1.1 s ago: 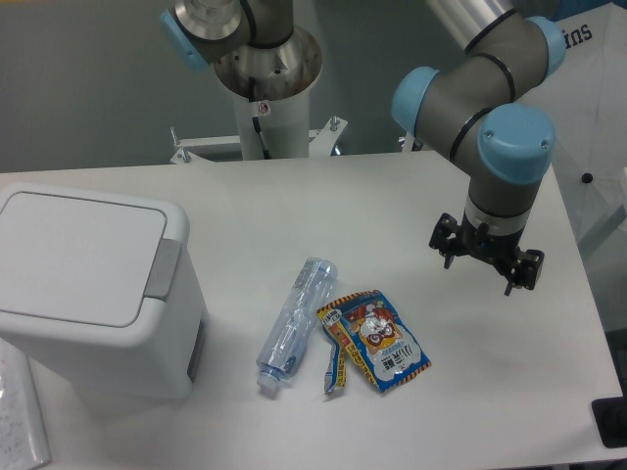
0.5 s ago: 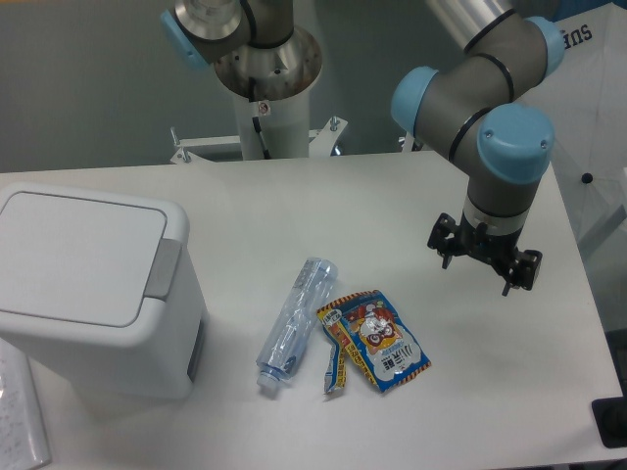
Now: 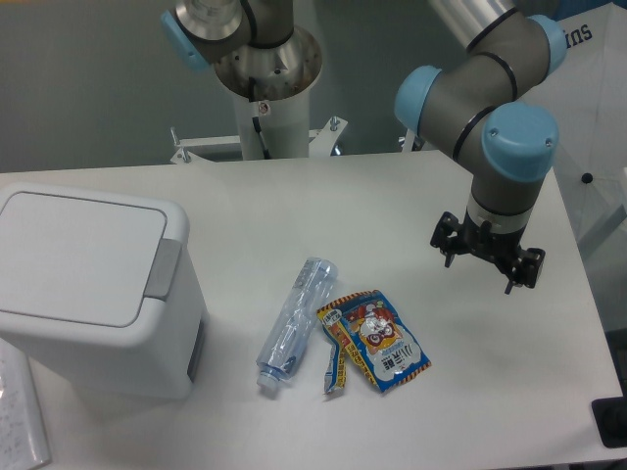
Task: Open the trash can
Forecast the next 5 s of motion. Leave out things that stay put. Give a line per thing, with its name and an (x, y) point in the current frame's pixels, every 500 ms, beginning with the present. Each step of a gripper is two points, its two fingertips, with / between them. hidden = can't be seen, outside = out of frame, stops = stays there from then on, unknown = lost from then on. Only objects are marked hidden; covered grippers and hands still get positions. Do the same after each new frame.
gripper: (518, 285)/(461, 261) (518, 285)/(461, 261) (517, 285)/(460, 261) (514, 279)/(456, 258) (473, 286)/(408, 282) (395, 280)/(325, 275) (314, 284)/(241, 272) (287, 280)/(212, 267) (253, 279)/(176, 268) (237, 280)/(161, 270) (234, 280)/(158, 271)

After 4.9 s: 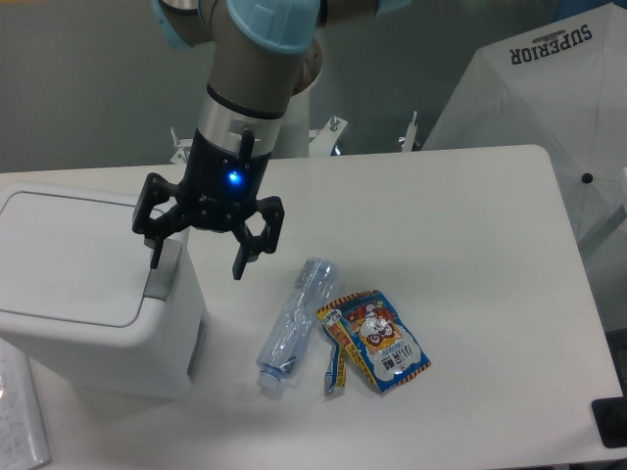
white trash can lid: (78, 258) (78, 258) (78, 258) (78, 258) (78, 258) (78, 258) (78, 258) (70, 251) (8, 200) (8, 220) (8, 220)
gripper: (235, 279)/(158, 270) (236, 289)/(160, 280) (264, 286)/(190, 280) (265, 285)/(192, 279) (259, 281)/(185, 277) (247, 284)/(173, 279) (247, 286)/(174, 281) (248, 286)/(174, 281) (247, 285)/(174, 280) (288, 277)/(209, 273) (372, 294)/(299, 290)

